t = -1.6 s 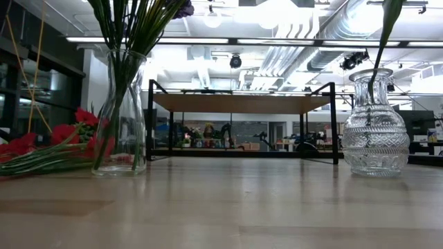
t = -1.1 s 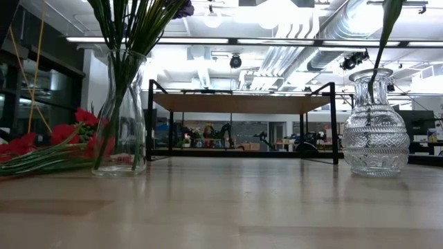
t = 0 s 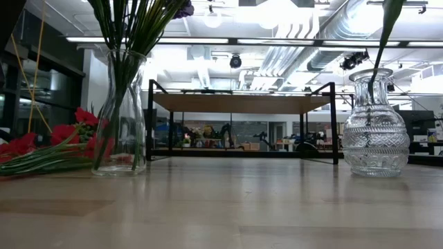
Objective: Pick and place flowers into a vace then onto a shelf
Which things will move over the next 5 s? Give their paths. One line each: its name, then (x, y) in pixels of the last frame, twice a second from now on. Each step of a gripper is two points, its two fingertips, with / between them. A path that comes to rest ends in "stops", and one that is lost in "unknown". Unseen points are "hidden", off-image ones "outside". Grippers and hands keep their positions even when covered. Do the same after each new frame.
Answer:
red flower bunch: hidden hidden hidden hidden hidden hidden hidden hidden hidden (364, 1) (387, 3)

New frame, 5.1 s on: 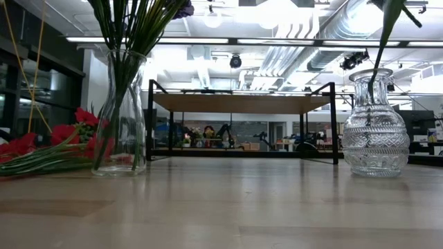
red flower bunch: (395, 4) (389, 10) (377, 8) (374, 10) (374, 9) (371, 12) (367, 17) (365, 21) (365, 27) (364, 32) (362, 38)
robot's right gripper: outside outside (367, 7)/(367, 7) outside outside (352, 2)/(352, 2) (348, 13)/(348, 13) (350, 22)/(350, 22) (353, 18)/(352, 22) (357, 9)/(353, 22) (373, 5)/(362, 24)

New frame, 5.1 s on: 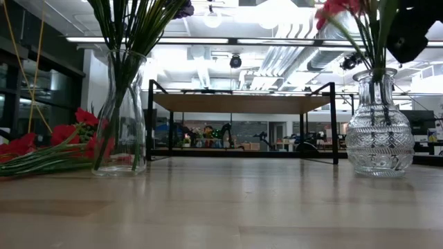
red flower bunch: (362, 39) (358, 48) stops
robot's right gripper: (379, 5)/(368, 25) (406, 19)/(393, 39) outside outside outside outside outside outside outside outside outside

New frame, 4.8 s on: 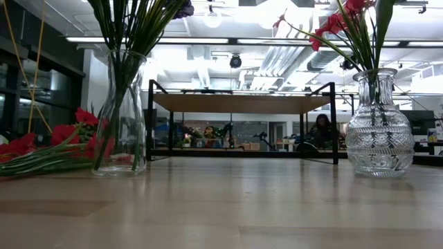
red flower bunch: (53, 150) (53, 150) (53, 150) (53, 150) (53, 150) (53, 150) (53, 150) (53, 150) (53, 152) (52, 154) (38, 147)

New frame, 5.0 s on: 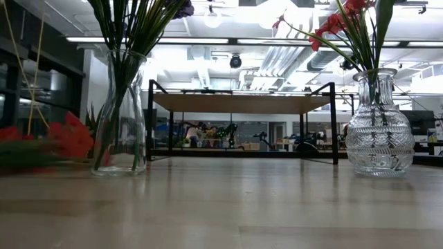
red flower bunch: (38, 147) (27, 147) (16, 153) (7, 163) (8, 165) (31, 139) (76, 102) (142, 73) (225, 33) (242, 14) hidden

